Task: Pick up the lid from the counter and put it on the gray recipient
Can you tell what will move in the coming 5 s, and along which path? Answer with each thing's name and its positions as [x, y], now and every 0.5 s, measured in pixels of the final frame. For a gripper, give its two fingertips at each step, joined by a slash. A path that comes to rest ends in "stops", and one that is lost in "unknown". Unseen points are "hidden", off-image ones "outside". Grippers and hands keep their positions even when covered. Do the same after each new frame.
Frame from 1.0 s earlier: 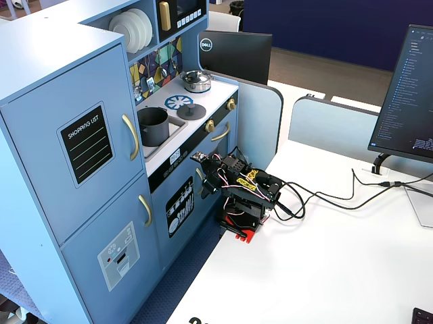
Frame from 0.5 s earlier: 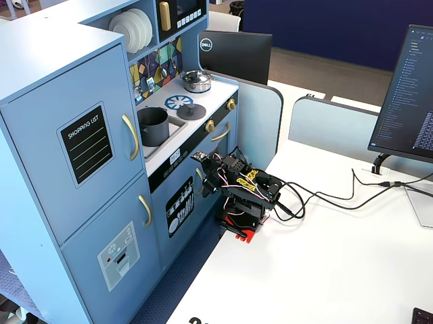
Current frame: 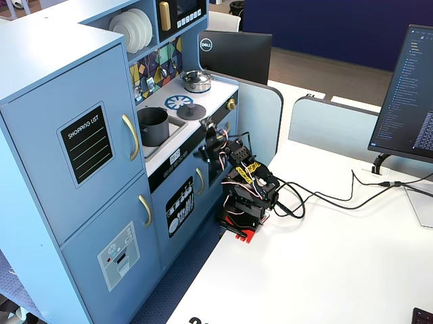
gray round lid: [191, 111] [191, 111] [191, 111] [191, 111] [191, 111] [191, 111] [191, 111] [191, 109] [191, 103] [191, 89] [162, 101]
black robot gripper: [194, 155]/[199, 153] [195, 115]/[206, 112] [188, 112]/[206, 108] [185, 112]/[201, 107] [181, 112]/[197, 106] [179, 111]/[194, 105] [186, 109]/[192, 105] [187, 107]/[193, 103] [187, 101]/[193, 98] [187, 87]/[192, 84] [158, 98]/[162, 95]

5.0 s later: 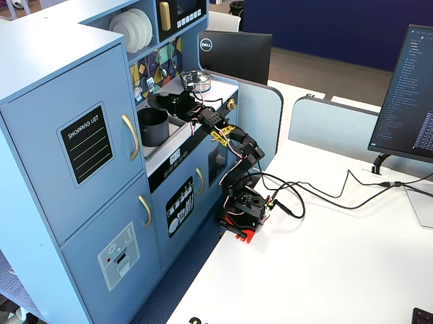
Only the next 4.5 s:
gray round lid: [162, 101] [153, 109] [152, 113] stops
black robot gripper: [158, 98]/[162, 95] [149, 105]/[154, 101] [147, 109]/[150, 106] [147, 109]/[150, 106] [144, 115]/[151, 108] [139, 119]/[152, 107] [170, 143]/[180, 134] [199, 186]/[202, 181] [203, 198]/[205, 196] [202, 198]/[204, 196]

